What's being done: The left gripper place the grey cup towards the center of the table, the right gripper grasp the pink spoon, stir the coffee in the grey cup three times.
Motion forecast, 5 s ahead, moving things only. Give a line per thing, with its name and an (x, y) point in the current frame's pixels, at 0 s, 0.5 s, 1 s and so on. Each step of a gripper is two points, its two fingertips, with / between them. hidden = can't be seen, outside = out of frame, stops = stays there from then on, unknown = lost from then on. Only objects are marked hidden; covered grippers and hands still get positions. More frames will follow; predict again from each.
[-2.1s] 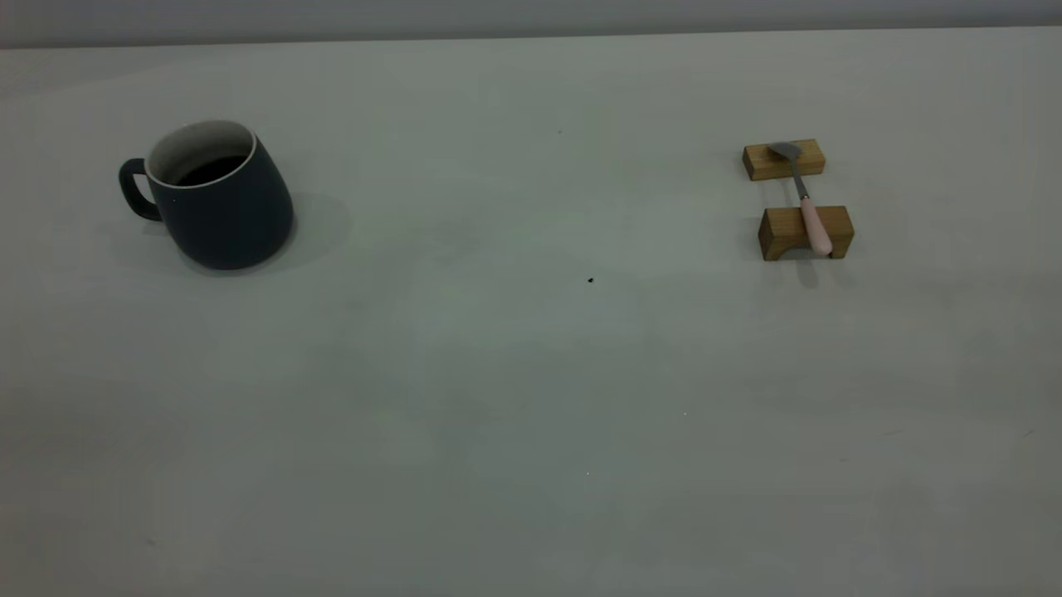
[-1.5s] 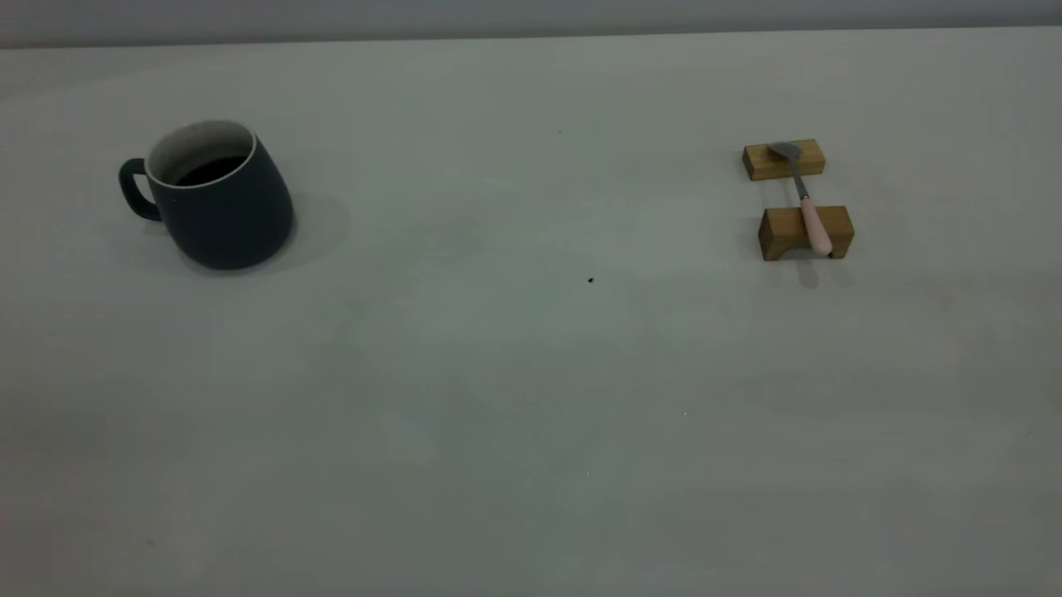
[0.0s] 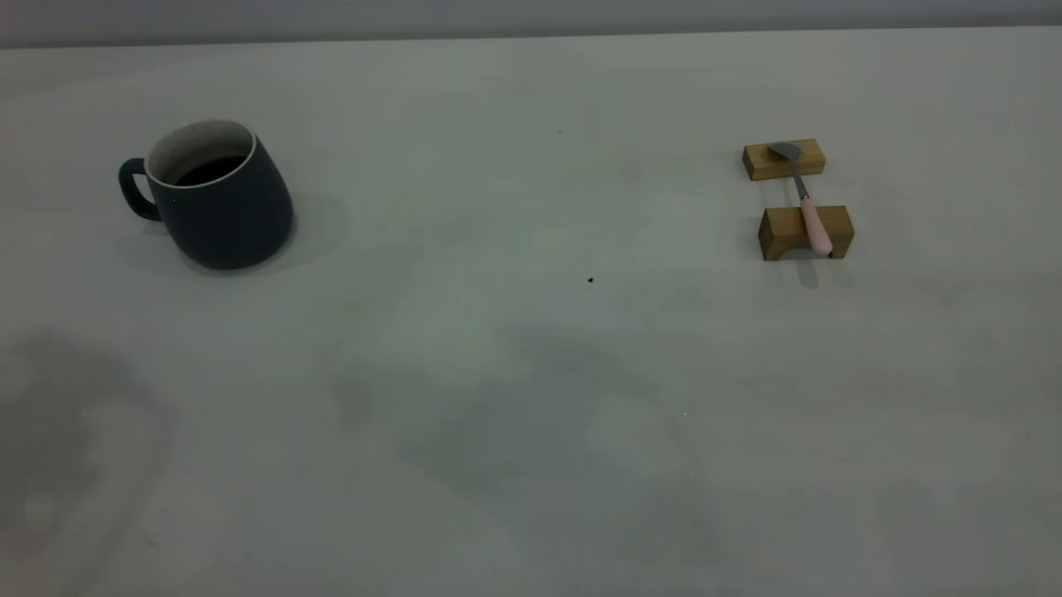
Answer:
dark grey cup: (216, 194) (216, 194) (216, 194) (216, 194) (217, 194) (299, 202) (389, 205) (475, 207) stops
robot's left gripper: outside outside/(39, 53) (63, 78)/(49, 133) (133, 140)/(114, 190) (144, 166)/(132, 196) (223, 171)/(215, 190) (349, 173)/(343, 193) (400, 174)/(396, 196) (402, 157)/(393, 206) outside outside

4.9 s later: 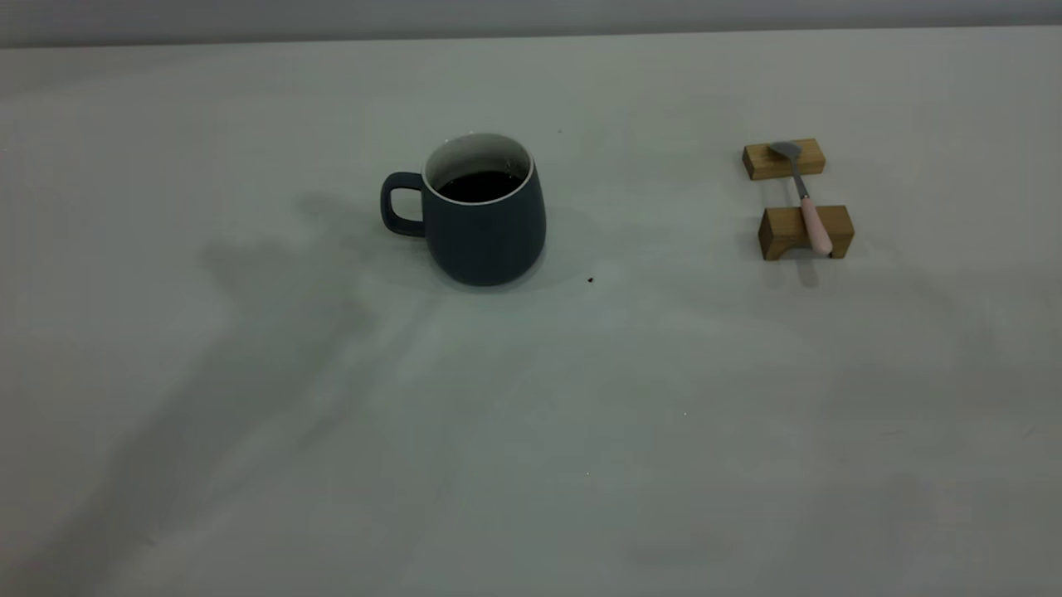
robot's right gripper: outside outside outside outside outside outside outside outside (896, 182)/(990, 176) (813, 228)/(886, 217) (801, 249)/(868, 239)

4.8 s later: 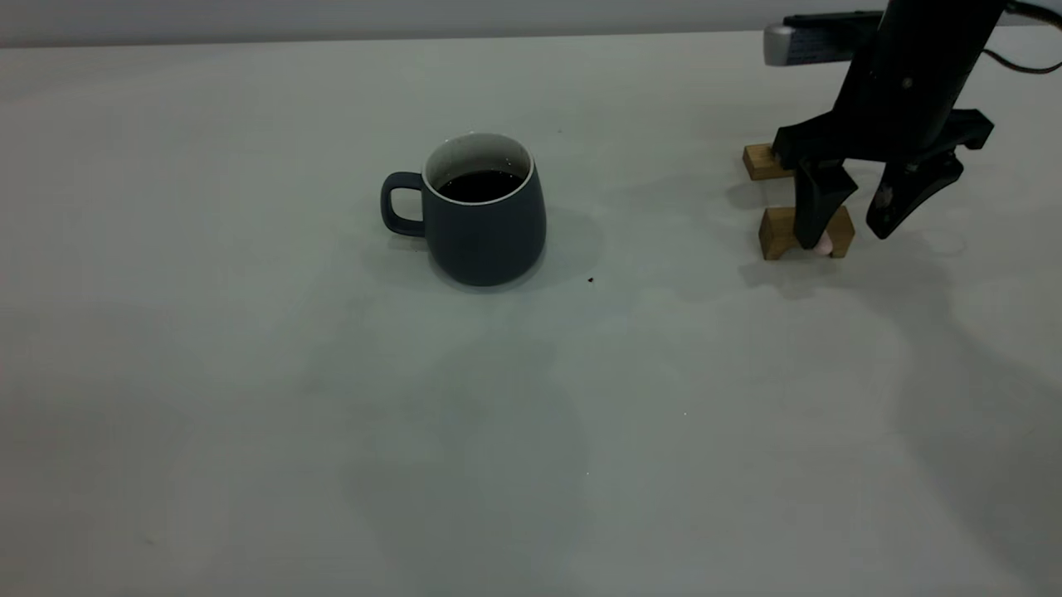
pink-handled spoon: (805, 199) (808, 199) (813, 199) (689, 97) hidden (465, 70) (470, 88) (475, 127) (484, 141) (485, 133) (456, 133)
robot's right gripper: (801, 240)/(872, 229) (804, 248)/(864, 239) (810, 254)/(843, 249) (801, 145)/(818, 145) outside outside (387, 10)/(387, 30) (433, 76)/(431, 92) (418, 74)/(417, 90) (442, 85)/(441, 99) (439, 70)/(439, 87)

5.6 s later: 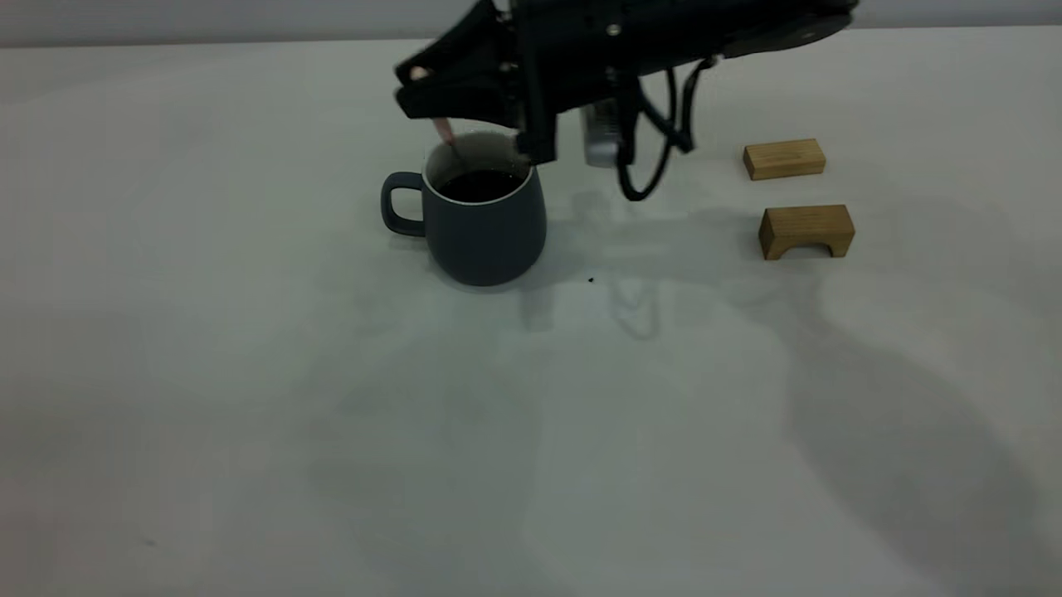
pink-handled spoon: (453, 144) (494, 143) (489, 164) (474, 202) stops
robot's right gripper: (406, 85)/(406, 102) (451, 90)/(452, 106) (432, 119)/(435, 137) (431, 119)/(445, 166) (411, 75)/(445, 178) outside/(470, 36) outside outside outside outside outside

